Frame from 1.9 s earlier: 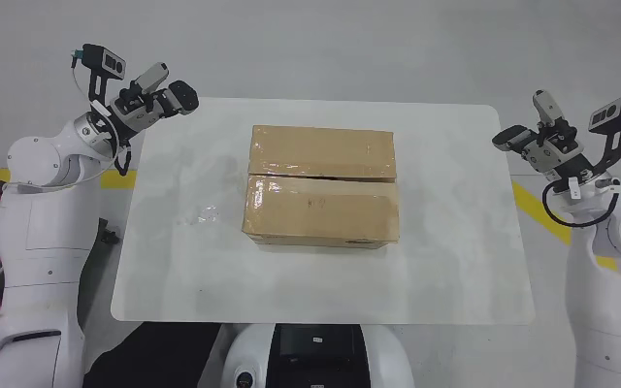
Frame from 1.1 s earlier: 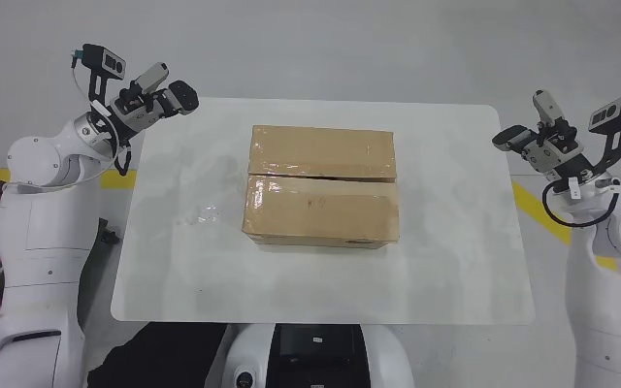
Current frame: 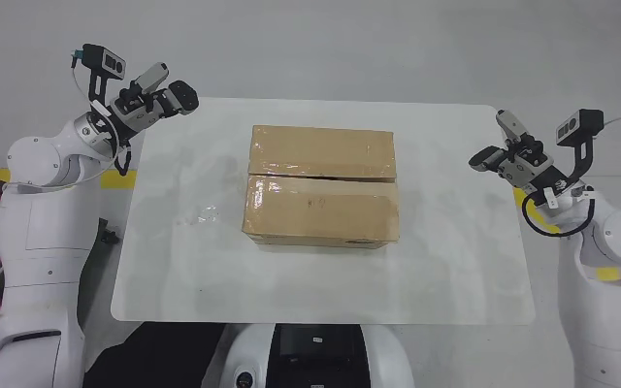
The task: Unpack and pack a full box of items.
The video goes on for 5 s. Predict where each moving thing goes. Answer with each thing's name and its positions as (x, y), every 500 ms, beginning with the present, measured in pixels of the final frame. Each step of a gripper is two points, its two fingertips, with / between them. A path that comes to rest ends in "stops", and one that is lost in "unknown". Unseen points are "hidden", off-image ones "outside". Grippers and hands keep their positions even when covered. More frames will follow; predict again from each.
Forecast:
brown cardboard box: (321, 186) (321, 186) (321, 186) (321, 186) (321, 186) (320, 187) (319, 188) (318, 189) (318, 196) (317, 203) (318, 205)
robot's right gripper: (504, 110)/(474, 148) (504, 110)/(474, 148) (468, 134)/(447, 163) (427, 159)/(411, 182) (410, 162)/(396, 184) (413, 160)/(398, 184) (410, 164)/(392, 188) (430, 173)/(395, 195) (416, 222)/(383, 235) (384, 261)/(368, 266) (362, 262)/(365, 268)

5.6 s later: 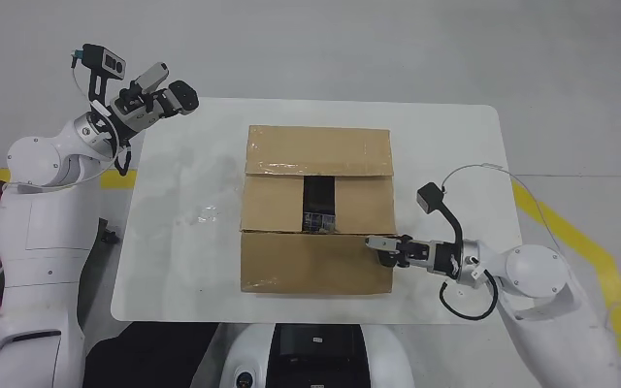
robot's left gripper: (195, 94)/(164, 68) (195, 94)/(164, 68) (195, 94)/(164, 68) (195, 94)/(164, 68) (195, 94)/(164, 68) (195, 94)/(164, 68) (195, 94)/(164, 68) (195, 94)/(164, 68) (218, 120)/(186, 89) (251, 170)/(214, 135) (256, 192)/(232, 158)
robot's right gripper: (367, 239)/(376, 250) (389, 234)/(382, 249) (383, 238)/(369, 255) (351, 257)/(357, 276) (350, 248)/(357, 264) (411, 188)/(387, 215) (468, 142)/(440, 176) (479, 137)/(449, 169) stops

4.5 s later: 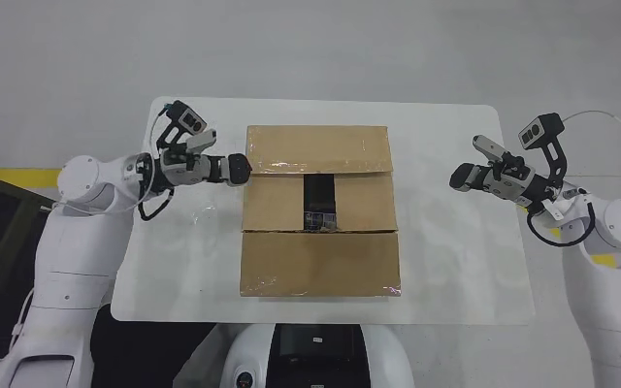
brown cardboard box: (320, 210) (320, 210) (320, 210) (320, 210) (320, 210) (320, 206) (320, 197) (320, 190) (320, 188) (320, 192) (320, 199)
robot's left gripper: (251, 170)/(214, 135) (256, 192)/(232, 158) (256, 199)/(238, 163) (259, 193)/(244, 153) (256, 177)/(236, 134) (258, 150)/(231, 107) (265, 116)/(235, 69) (266, 87)/(241, 36) (258, 84)/(246, 34) (253, 98)/(262, 54) (246, 109)/(268, 74)

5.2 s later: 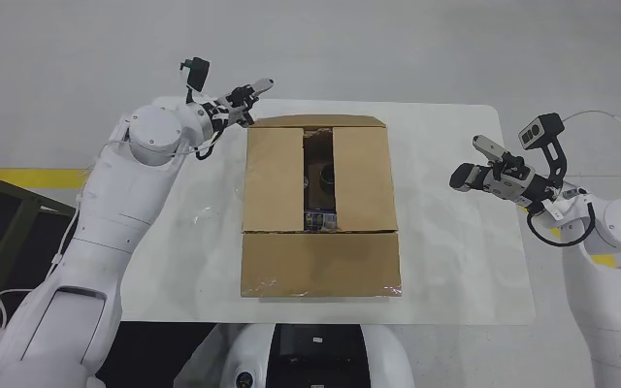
robot's left gripper: (248, 115)/(271, 81) (245, 104)/(267, 70) (232, 68)/(225, 27) (202, 101)/(161, 69) (171, 127)/(136, 101) (164, 126)/(126, 98) stops
robot's right gripper: (478, 137)/(449, 169) (479, 137)/(449, 169) (478, 137)/(449, 169) (478, 137)/(449, 169) (479, 137)/(449, 169) (479, 137)/(449, 169) (455, 136)/(428, 168) (357, 166)/(356, 192) (316, 181)/(332, 202) (297, 186)/(316, 208) (288, 192)/(307, 216)

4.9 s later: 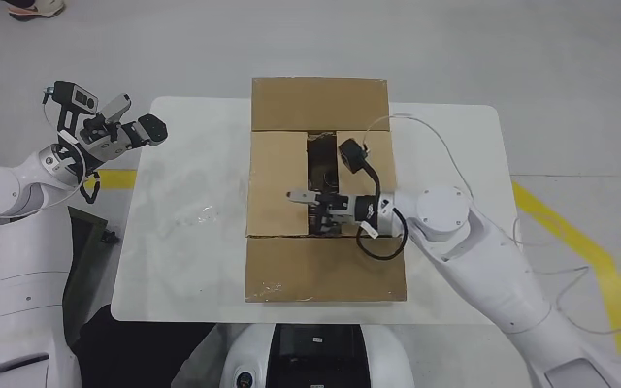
robot's left gripper: (164, 126)/(127, 98) (164, 126)/(126, 98) (164, 126)/(126, 98) (164, 126)/(126, 98) (164, 119)/(126, 89) (166, 108)/(123, 76) (185, 108)/(141, 76) (201, 118)/(164, 81) (199, 130)/(173, 94) (205, 148)/(190, 115) (214, 161)/(207, 131)
robot's right gripper: (289, 192)/(310, 215) (285, 186)/(297, 216) (288, 172)/(289, 206) (258, 181)/(265, 200) (217, 196)/(237, 200) (184, 223)/(217, 215) (174, 243)/(212, 230) (174, 255)/(212, 241) (191, 237)/(222, 229) (261, 191)/(276, 200) (313, 176)/(320, 193)

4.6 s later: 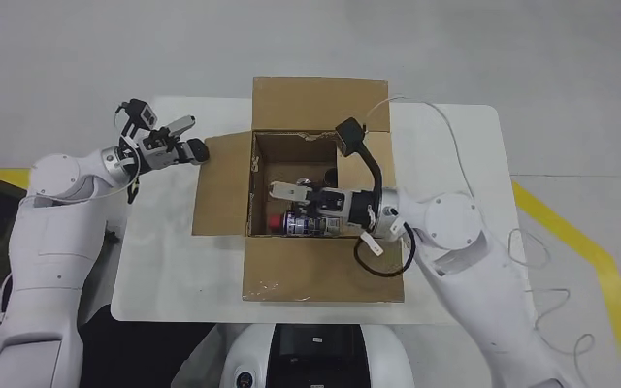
robot's left gripper: (207, 151)/(192, 118) (218, 163)/(212, 134) (233, 167)/(234, 141) (242, 162)/(242, 134) (246, 146)/(248, 120) (276, 143)/(287, 115) (301, 147)/(316, 120) (320, 151)/(341, 129) (332, 150)/(356, 134) (344, 144)/(365, 127) (365, 141)/(380, 116)
robot's right gripper: (273, 187)/(286, 199) (319, 175)/(325, 193) (349, 162)/(350, 184) (353, 162)/(352, 185) (378, 159)/(371, 184) (394, 179)/(388, 200) (385, 197)/(383, 217) (386, 192)/(384, 211) (381, 191)/(378, 210) (367, 209)/(371, 226) (365, 227)/(366, 241)

